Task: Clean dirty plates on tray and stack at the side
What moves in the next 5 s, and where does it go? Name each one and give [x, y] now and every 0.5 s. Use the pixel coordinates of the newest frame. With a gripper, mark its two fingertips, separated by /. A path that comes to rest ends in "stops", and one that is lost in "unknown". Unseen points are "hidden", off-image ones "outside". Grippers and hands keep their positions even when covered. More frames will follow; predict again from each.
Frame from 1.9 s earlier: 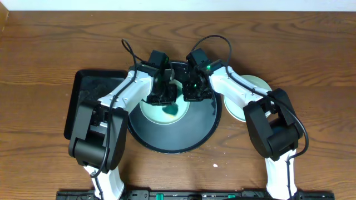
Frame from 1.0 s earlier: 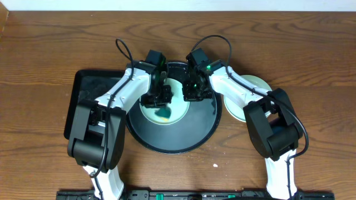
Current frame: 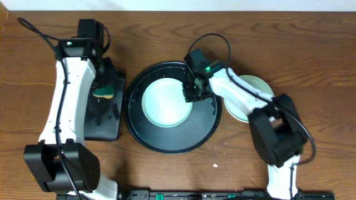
pale green plate: [167, 102] [175, 90] [173, 78] [169, 88] [171, 91] [222, 77] [248, 87] [247, 96] [249, 97] stops
green and yellow sponge: [103, 91] [97, 92] [97, 92] [97, 92] [97, 92] [97, 92] [97, 92] [99, 95] [101, 102] [106, 110] [107, 108]
robot's left gripper: [98, 83]/[100, 82] [93, 83]/[94, 83] [93, 84]/[95, 83] [93, 84]/[95, 83] [93, 84]/[95, 83] [93, 84]/[95, 83] [93, 84]/[95, 83] [93, 84]/[95, 83] [95, 88]/[97, 87] [103, 103]/[105, 102] [92, 100]/[110, 92]
robot's right gripper: [191, 95]/[191, 95] [196, 78]/[196, 78] [186, 70]/[186, 70] [186, 73]/[186, 73] [189, 79]/[189, 79] [261, 67]/[261, 67] [271, 97]/[271, 97] [269, 96]/[279, 100] [250, 86]/[266, 89] [240, 77]/[259, 79] [239, 78]/[260, 80]

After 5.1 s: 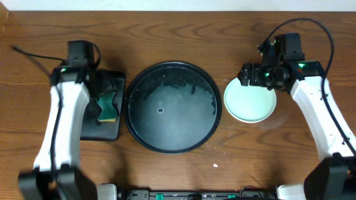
robot's left gripper: [87, 93]/[106, 84] [83, 90]/[103, 80] [83, 90]/[103, 80] [83, 90]/[103, 80] [83, 90]/[103, 80] [83, 90]/[103, 80] [83, 90]/[103, 80] [82, 90]/[102, 81] [75, 85]/[95, 75] [85, 111]/[106, 105] [89, 117]/[111, 113]
robot's right gripper: [238, 74]/[263, 75] [258, 53]/[292, 49] [278, 69]/[318, 66] [272, 78]/[310, 76] [263, 110]/[295, 107] [258, 115]/[288, 112] stops

